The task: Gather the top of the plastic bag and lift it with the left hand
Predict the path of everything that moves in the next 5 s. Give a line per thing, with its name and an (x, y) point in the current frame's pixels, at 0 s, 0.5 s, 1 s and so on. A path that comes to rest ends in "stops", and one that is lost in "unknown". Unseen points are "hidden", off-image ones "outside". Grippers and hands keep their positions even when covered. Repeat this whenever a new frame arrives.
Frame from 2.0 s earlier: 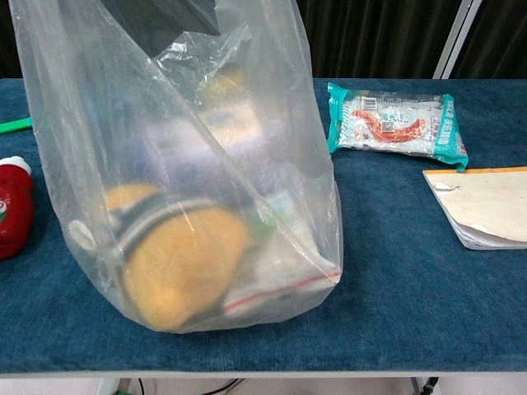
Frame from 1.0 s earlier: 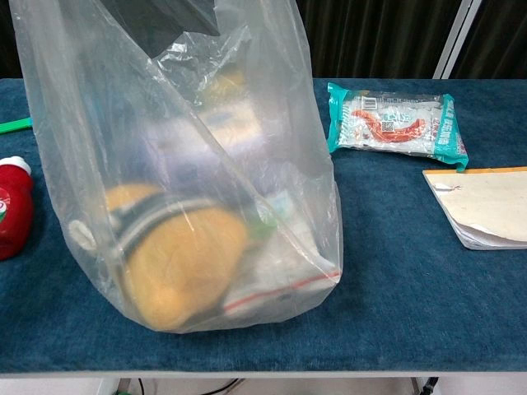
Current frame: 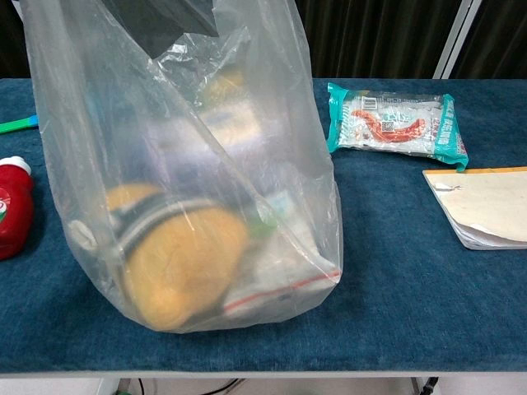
translucent plastic bag with items: (188, 156) (190, 157) (190, 157) (194, 154) (191, 155) (191, 156) (186, 153) (183, 155) (185, 156) (198, 149) (200, 152)

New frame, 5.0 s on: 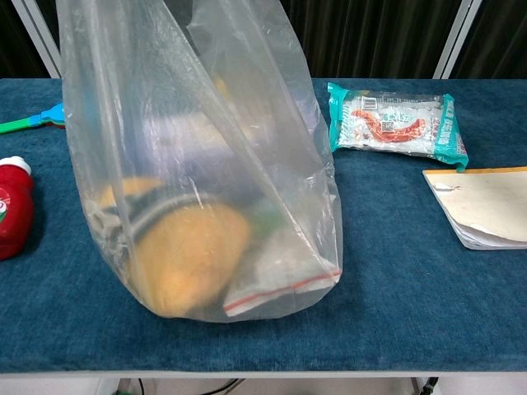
translucent plastic bag with items: (200, 152) (205, 148) (207, 146) (207, 147) (207, 149) (204, 151) (203, 149) (209, 144) (203, 146) (199, 144) (198, 141)

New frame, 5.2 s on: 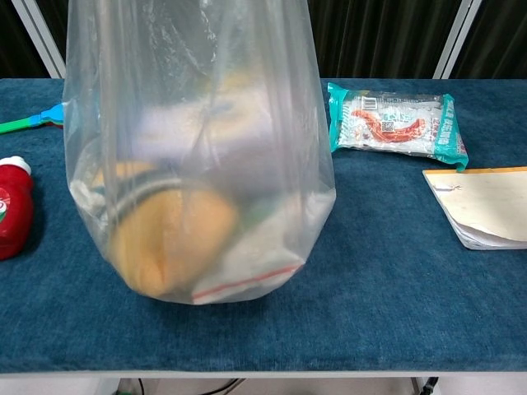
translucent plastic bag with items: (198, 139) (196, 127) (193, 127) (181, 123) (194, 126) (193, 124) (182, 119) (211, 124) (204, 126) (194, 124) (211, 122)

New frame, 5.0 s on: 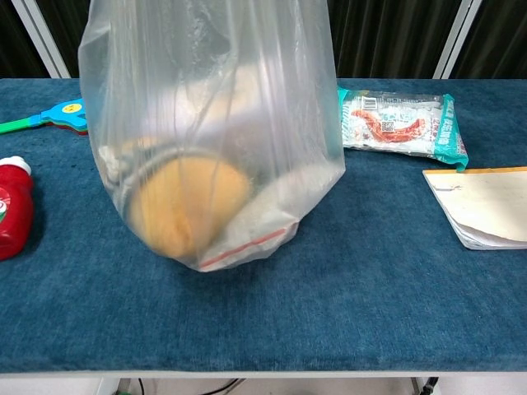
translucent plastic bag with items: (211, 122) (242, 126) (246, 130) (238, 122) (228, 116) (217, 122) (223, 122) (225, 129) (221, 122) (219, 118) (229, 115)

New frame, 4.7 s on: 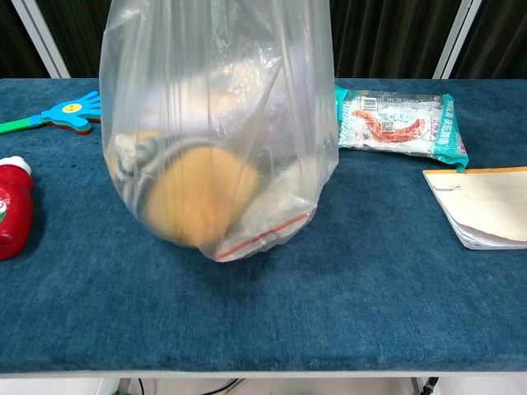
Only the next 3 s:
translucent plastic bag with items: (219, 118) (236, 114) (221, 128) (214, 126) (194, 112) (175, 97) (174, 95)

